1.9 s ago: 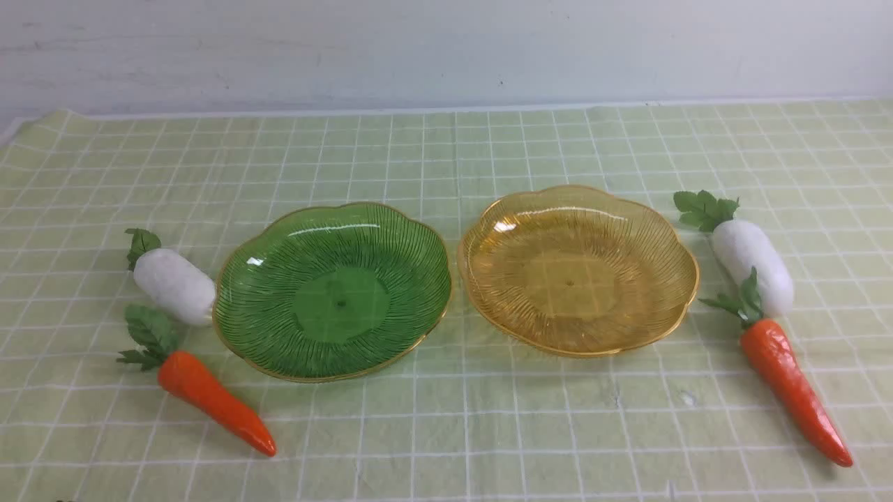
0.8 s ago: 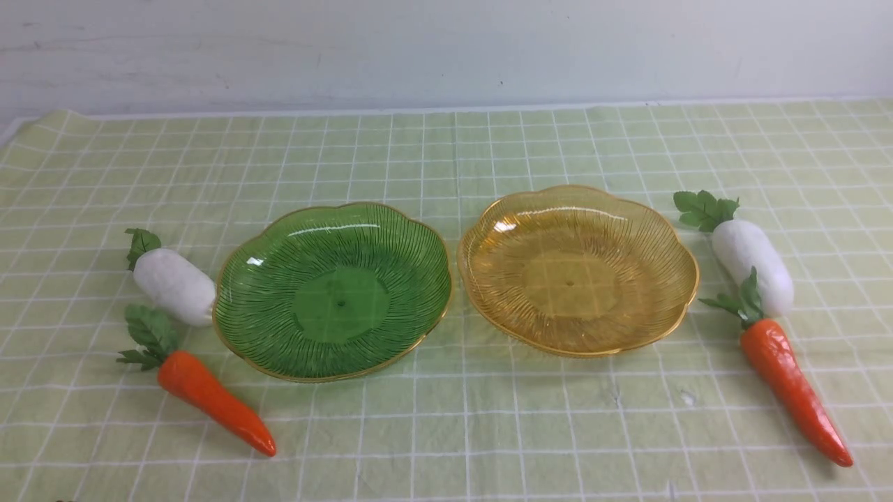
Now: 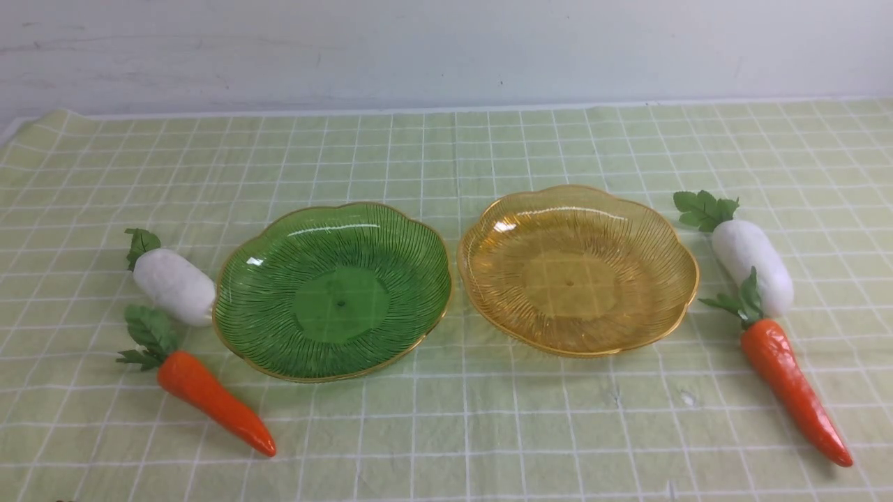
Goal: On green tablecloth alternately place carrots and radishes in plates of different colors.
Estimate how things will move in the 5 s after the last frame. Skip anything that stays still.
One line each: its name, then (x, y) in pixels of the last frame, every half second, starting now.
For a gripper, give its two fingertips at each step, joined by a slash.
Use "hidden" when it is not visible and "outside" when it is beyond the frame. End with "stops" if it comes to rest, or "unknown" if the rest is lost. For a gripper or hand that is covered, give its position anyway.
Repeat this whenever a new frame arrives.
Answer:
white radish: (744, 255) (744, 255) (744, 255) (744, 255) (745, 255) (752, 255) (759, 255) (749, 239) (675, 186) (608, 252) (604, 269)
robot's left gripper: outside (33, 434)/(33, 434) outside (180, 488)/(180, 488) (167, 469)/(175, 468) (164, 470)/(177, 469) (155, 471)/(187, 468) (155, 471)/(187, 467) (155, 467)/(187, 463) (154, 453)/(186, 449) (153, 446)/(185, 442)
robot's right gripper: outside outside outside (859, 366)/(859, 366) (757, 244)/(758, 244) (739, 214)/(747, 213) (727, 248)/(782, 239) (748, 244)/(794, 236) (628, 204)/(669, 202) (587, 251)/(628, 248) (594, 227)/(653, 219)

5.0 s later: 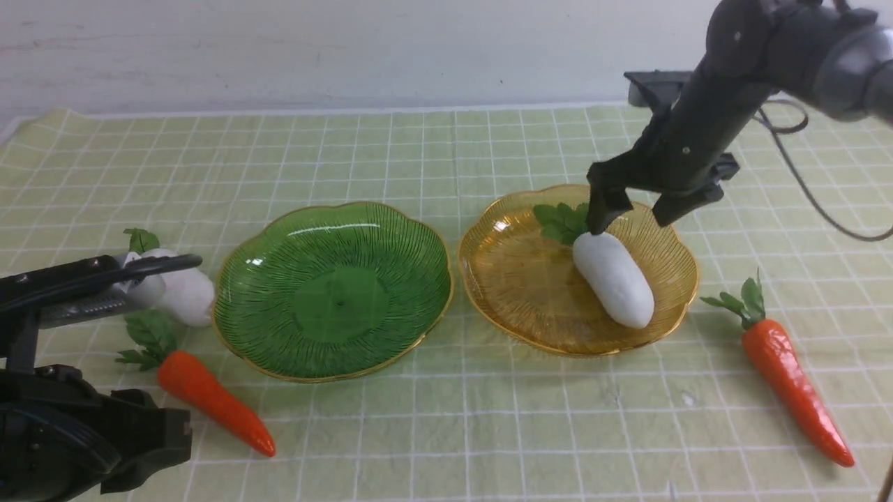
orange carrot: (786, 374) (786, 374) (786, 374) (793, 361) (530, 262) (394, 233) (368, 251) (361, 268) (359, 275) stops
robot's left gripper: (153, 446)/(185, 442) (153, 447)/(185, 443) (153, 447)/(185, 443) (153, 457)/(185, 453) (166, 477)/(196, 471) (169, 474)/(199, 468) (160, 472)/(191, 467) (75, 354)/(116, 349) (100, 262)/(148, 240) (143, 269)/(184, 247) (164, 276)/(201, 253)
robot's right gripper: (594, 227)/(653, 219) (749, 323)/(819, 305) (761, 391)/(830, 377) (799, 397)/(827, 391) (560, 293)/(582, 288) (375, 251)/(395, 247) (378, 248)/(421, 238) (510, 150)/(518, 149) (773, 465)/(776, 463) outside outside

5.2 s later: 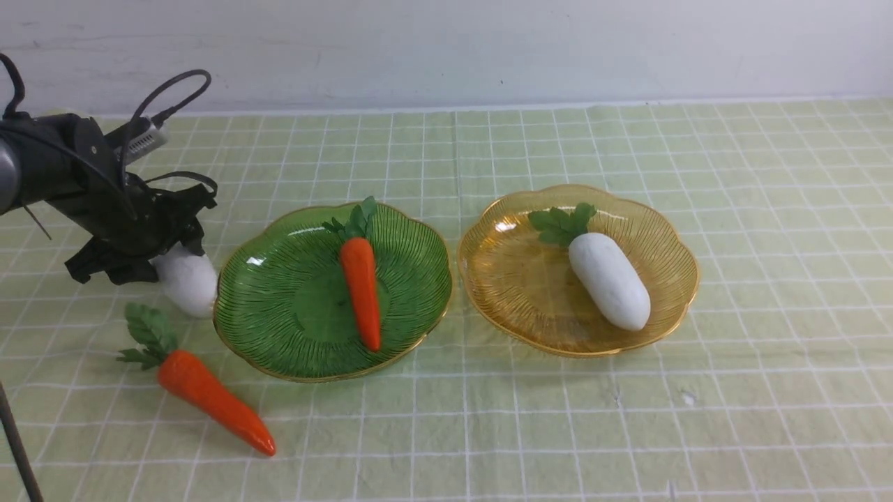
white radish: (181, 272) (160, 227) (412, 176) (546, 229) (544, 260) stops
orange carrot: (198, 383) (198, 383) (198, 383) (198, 383) (198, 383) (198, 383) (198, 383) (191, 390) (173, 406) (167, 252) (292, 281)
robot's left gripper: (163, 270)/(199, 250) (135, 220)/(177, 205) (430, 178)/(468, 162) (518, 212)/(564, 198) (345, 116)/(368, 107) (90, 314)/(90, 314) (136, 368)/(141, 366) (169, 389)/(213, 369) (165, 416)/(193, 406) (153, 265)/(183, 258) (300, 263)/(330, 254)
robot's right gripper: outside outside (884, 492)/(887, 489) (884, 491)/(888, 489) (892, 486)/outside (889, 455)/(892, 453) (890, 418)/outside (890, 412)/outside (891, 412)/outside (891, 413)/outside outside

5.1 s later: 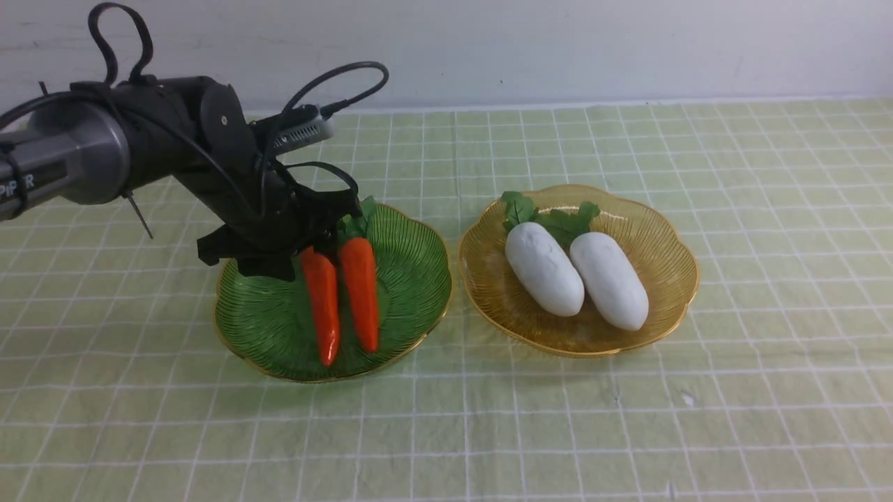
robot's left gripper: (298, 270)/(336, 258) (294, 247)/(335, 240) (310, 237)/(310, 237) (307, 247)/(307, 247) (306, 249)/(306, 249) (286, 198)/(286, 198) (207, 100)/(207, 100) (167, 57)/(167, 57) (1, 292)/(1, 292) (67, 395)/(67, 395) (121, 483)/(121, 483)

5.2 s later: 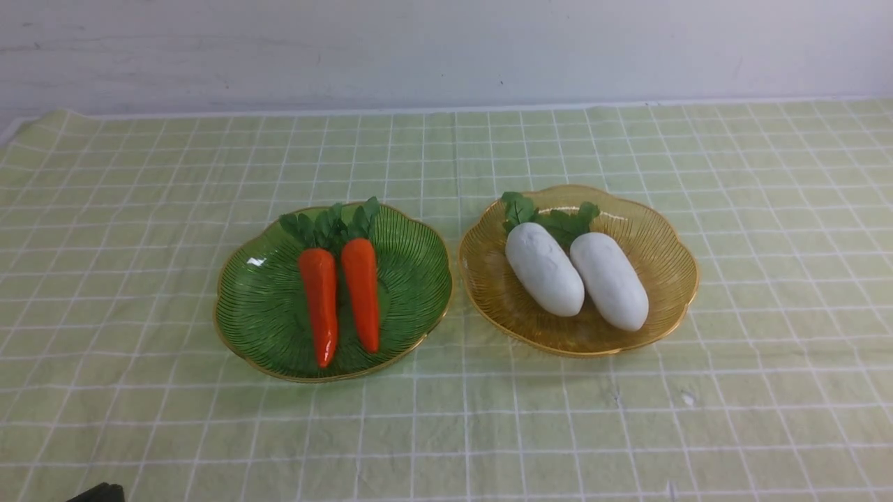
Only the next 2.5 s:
robot's left gripper: (120, 501)/(120, 501) outside stops

